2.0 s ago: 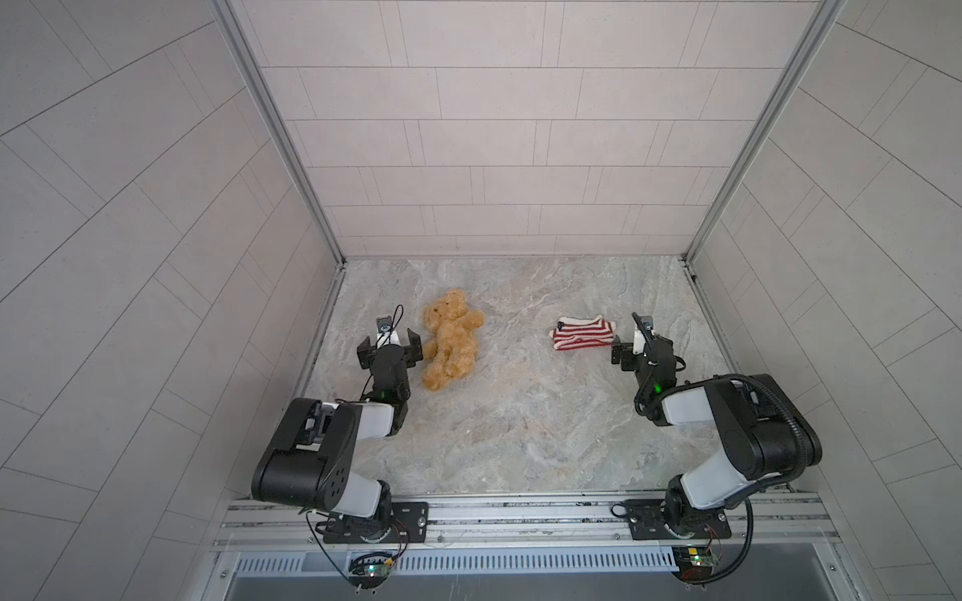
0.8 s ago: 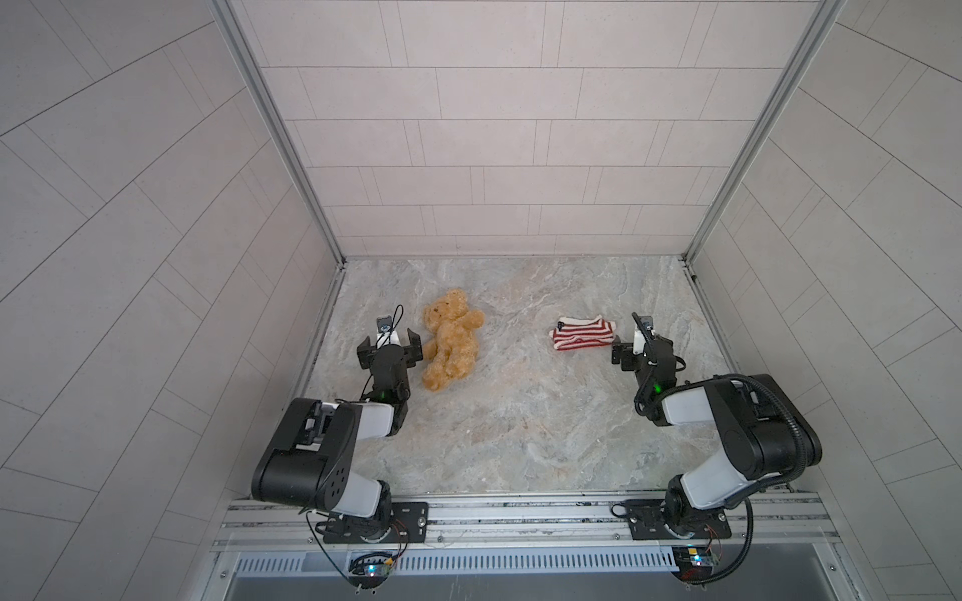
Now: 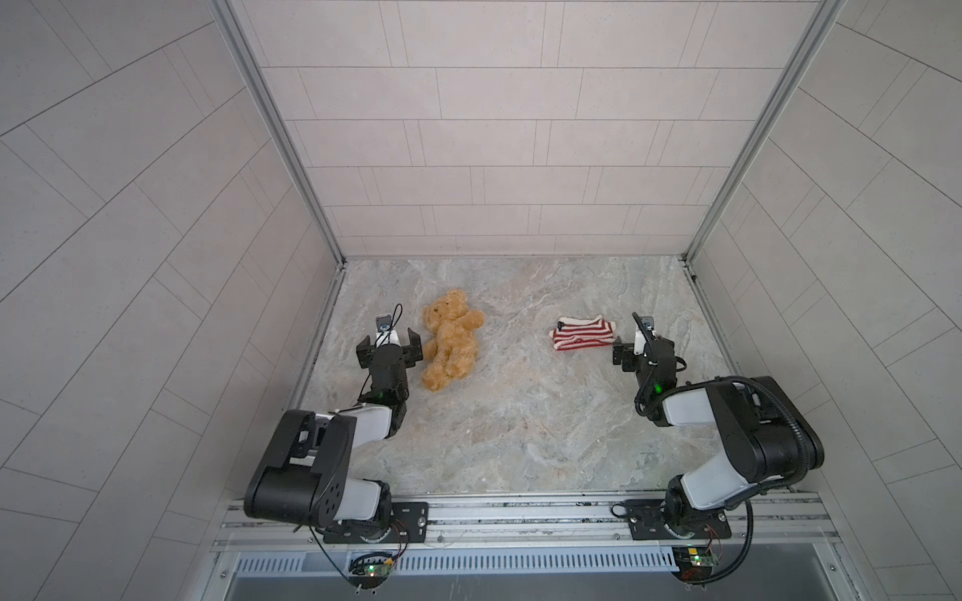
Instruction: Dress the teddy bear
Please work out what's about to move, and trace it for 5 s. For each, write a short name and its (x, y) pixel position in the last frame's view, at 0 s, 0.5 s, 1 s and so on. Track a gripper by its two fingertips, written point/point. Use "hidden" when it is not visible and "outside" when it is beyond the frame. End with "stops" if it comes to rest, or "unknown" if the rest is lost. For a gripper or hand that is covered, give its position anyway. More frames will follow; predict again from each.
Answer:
brown teddy bear: (452, 338) (452, 338) (452, 338) (454, 338) (459, 342) (480, 371) (498, 400) (502, 408) (500, 405) (491, 403) (483, 400)
left gripper: (368, 337)/(409, 328) (371, 326)/(415, 317) (425, 302)/(454, 310) (451, 319)/(468, 333) (455, 333)/(472, 344) (478, 372)/(493, 385) (498, 404)/(512, 418) (500, 410)/(515, 422) (495, 408)/(510, 421) (483, 406)/(497, 417) (472, 403)/(486, 413)
right gripper: (616, 338)/(657, 337) (630, 322)/(673, 322) (606, 320)/(631, 320) (580, 343)/(603, 343) (585, 346)/(606, 345) (585, 349)/(606, 348) (581, 353)/(602, 351) (579, 354)/(600, 352) (569, 344)/(588, 340) (560, 336)/(576, 332) (558, 337)/(569, 334)

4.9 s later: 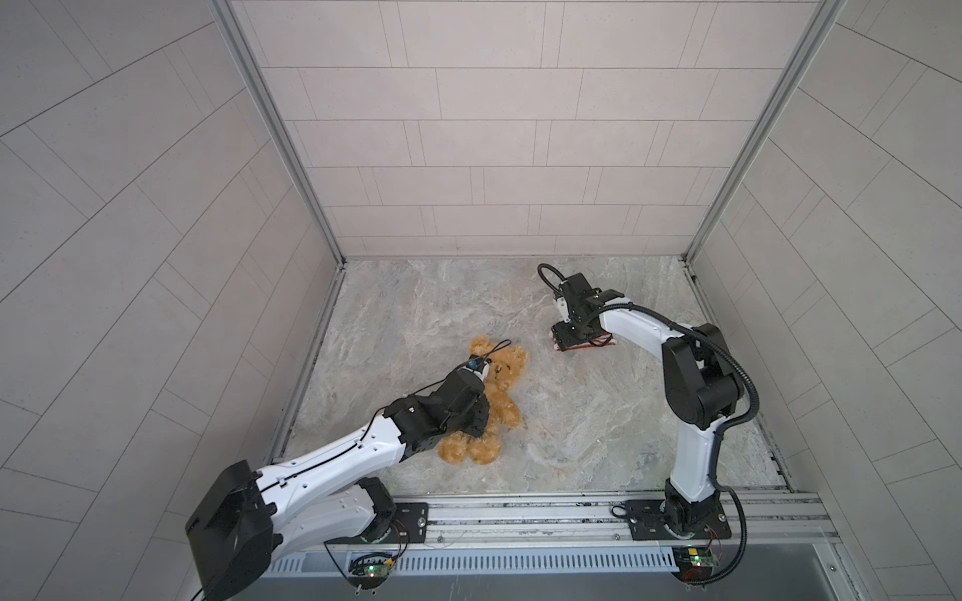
brown teddy bear: (484, 400) (475, 400) (469, 401) (466, 405) (466, 406) (466, 406) (466, 406) (466, 406) (464, 409) stops
red and white striped sweater: (583, 334) (582, 335) (568, 340) (557, 344) (556, 344) (556, 350) (549, 365) (550, 367) stops
left gripper: (473, 403)/(487, 413) (465, 403)/(479, 412) (458, 404)/(473, 413) (454, 408)/(469, 416) (454, 409)/(469, 416) stops
right gripper: (558, 337)/(570, 334) (558, 341)/(565, 339) (543, 346)/(548, 345) (547, 340)/(556, 338) (559, 341)/(567, 340) (563, 358)/(568, 357) (540, 379)/(545, 377) (533, 362)/(542, 361) (532, 363)/(539, 363) (532, 362)/(537, 362) (540, 365)/(544, 365)

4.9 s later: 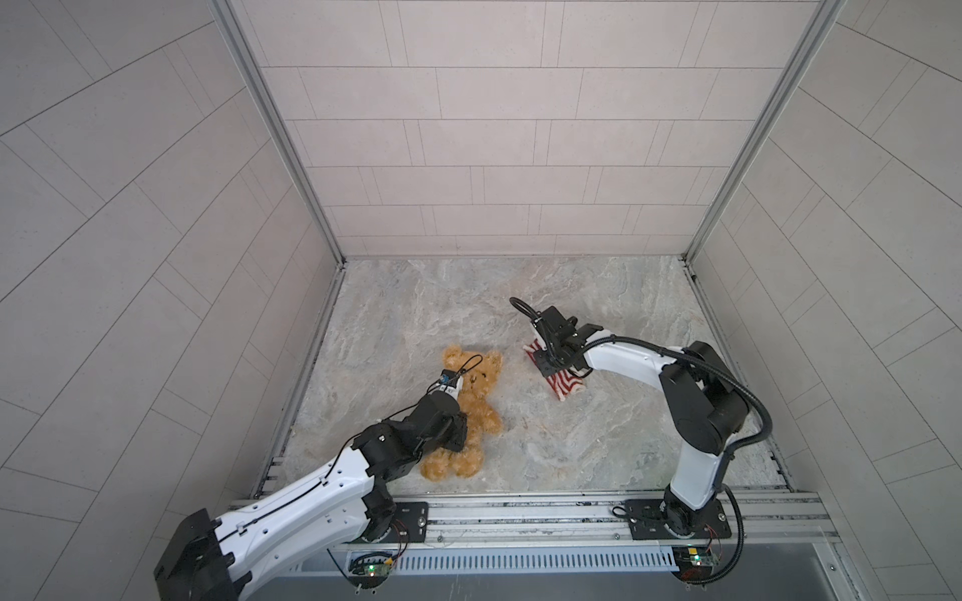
brown teddy bear: (464, 412) (487, 427) (507, 436) (511, 432) (509, 428) (506, 425) (505, 422) (507, 419) (503, 414) stops
red and white striped sweater: (556, 368) (555, 372) (550, 377) (543, 379) (541, 376) (540, 372) (540, 370) (541, 369) (532, 364) (525, 360) (523, 358)
left gripper: (452, 413)/(467, 421) (479, 422)/(490, 432) (501, 429)/(510, 439) (506, 425)/(515, 435) (503, 421)/(512, 431) (499, 417)/(508, 428) (497, 414)/(507, 424) (500, 412)/(510, 420) (495, 410)/(506, 417) (490, 408)/(501, 415) (488, 407)/(498, 414)
right gripper: (538, 364)/(543, 364) (547, 371)/(550, 372) (545, 374)/(548, 377) (540, 377)/(544, 380) (535, 378)/(538, 381) (529, 378)/(532, 381) (522, 376)/(525, 379) (514, 371)/(517, 374) (520, 369)/(523, 374) (528, 362)/(531, 367) (534, 353)/(537, 358)

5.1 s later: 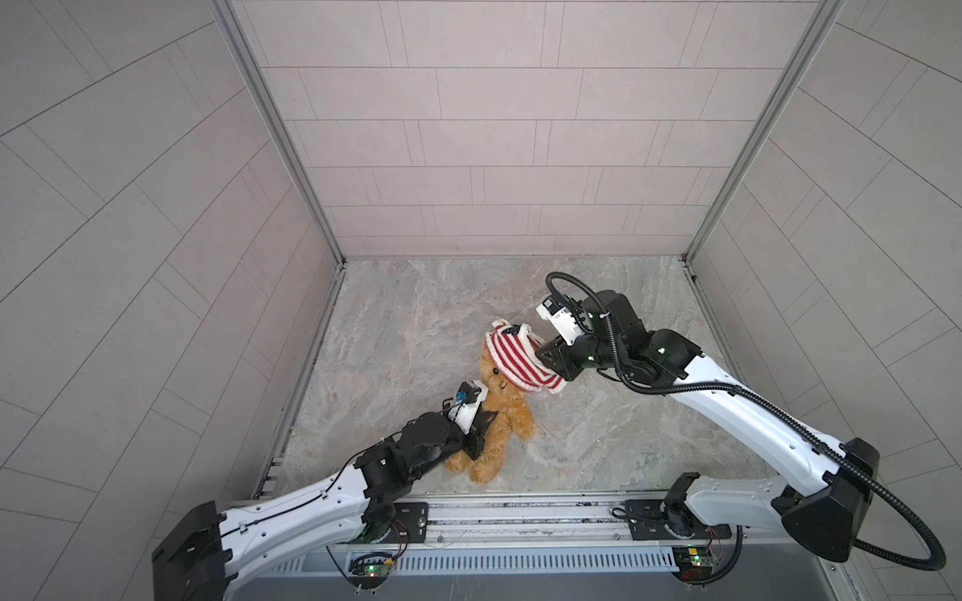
brown teddy bear: (498, 412) (497, 412) (496, 415) (495, 418) (500, 408) (518, 394) (517, 400) (515, 403) stops
red and white striped sweater: (523, 358) (522, 359) (523, 365) (524, 373) (535, 367) (545, 364) (542, 373) (540, 379) (538, 379) (532, 377) (529, 382)
left gripper: (487, 407)/(498, 413) (487, 407)/(498, 413) (487, 412)/(498, 418) (485, 415)/(496, 421) (482, 400)/(499, 411) (481, 386)/(500, 397) (505, 368)/(512, 374) (518, 356)/(520, 359) (512, 356)/(513, 359) (492, 355)/(492, 358) (487, 373)/(489, 376)
right gripper: (535, 350)/(538, 356) (524, 358)/(527, 365) (519, 360)/(523, 371) (520, 367)/(526, 378) (534, 364)/(538, 374) (550, 363)/(553, 370) (548, 373)/(550, 380) (547, 380)/(549, 386) stops

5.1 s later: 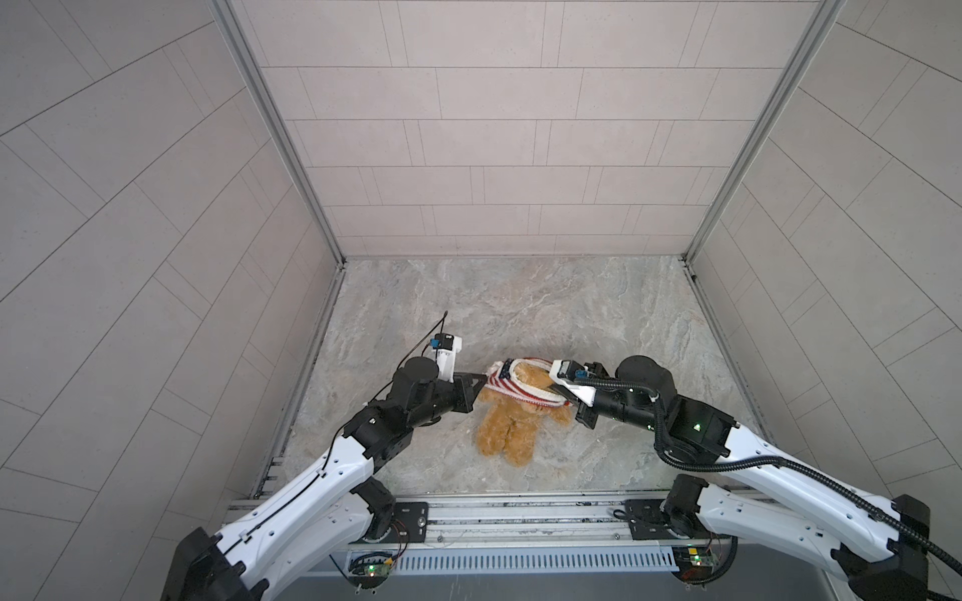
brown teddy bear: (519, 410) (521, 401) (523, 391) (524, 383) (523, 384) (524, 382) (528, 385) (529, 389) (531, 406) (528, 412) (528, 413)
red and white striped sweater: (529, 383) (533, 373) (537, 364) (539, 356) (538, 357) (539, 358) (540, 366) (537, 371) (540, 382) (537, 388) (537, 389)
left gripper: (487, 376)/(489, 379) (497, 379)/(499, 382) (507, 382)/(509, 386) (517, 382)/(519, 387) (525, 372)/(527, 378) (529, 373)/(530, 377) (522, 387)/(523, 390) (510, 386)/(511, 389) (501, 383)/(505, 391) (513, 374)/(517, 383) (511, 376)/(513, 380)
right gripper: (549, 385)/(550, 389) (551, 376)/(552, 381) (553, 367)/(554, 372) (554, 361)/(556, 365) (553, 362)/(555, 366) (554, 362)/(556, 367) (557, 362)/(559, 367) (555, 370)/(556, 374) (556, 382)/(558, 386) (553, 388)/(555, 392) (553, 389)/(555, 394)

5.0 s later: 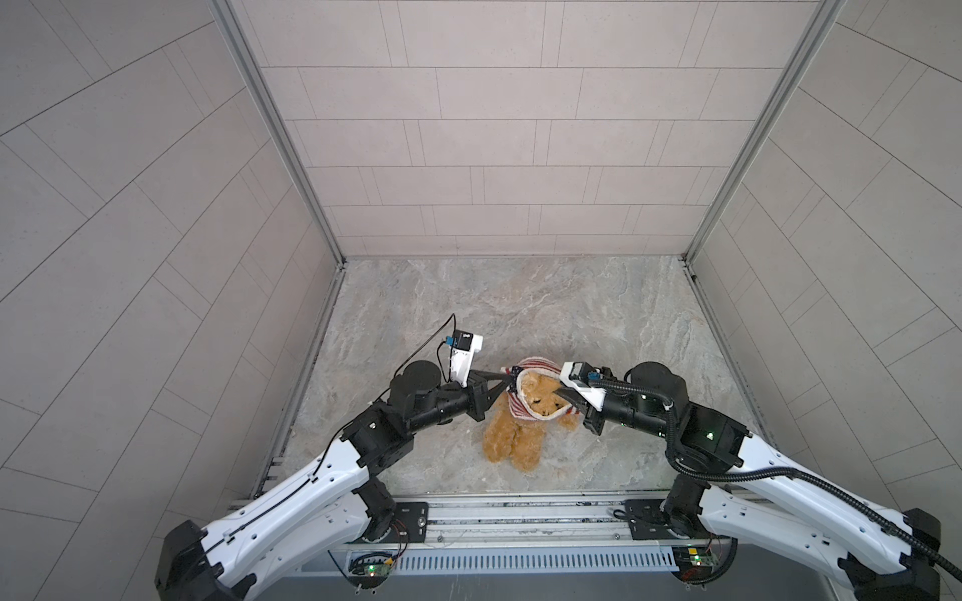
brown teddy bear: (528, 413) (530, 417) (526, 389) (522, 354) (523, 342) (525, 341) (523, 344) (517, 348) (511, 352) (510, 360) (522, 359)
red and white striped sweater: (537, 389) (538, 394) (541, 369) (540, 343) (541, 337) (543, 339) (540, 342) (533, 346) (526, 349) (526, 353) (535, 353)
left gripper: (511, 376)/(513, 380) (505, 376)/(506, 379) (499, 369)/(502, 373) (541, 385)/(544, 391) (562, 371)/(567, 381) (564, 374)/(568, 383) (557, 378)/(561, 385) (546, 381)/(549, 386) (534, 384)/(538, 387) (536, 393)/(539, 396) (540, 398)/(543, 403)
right gripper: (553, 389)/(555, 394) (557, 393)/(558, 397) (556, 365)/(558, 369) (560, 340)/(562, 344) (561, 335)/(562, 340) (564, 336)/(565, 341) (562, 339)/(563, 343) (557, 343)/(558, 347) (551, 346)/(553, 351) (544, 347)/(546, 351) (552, 344)/(553, 349)

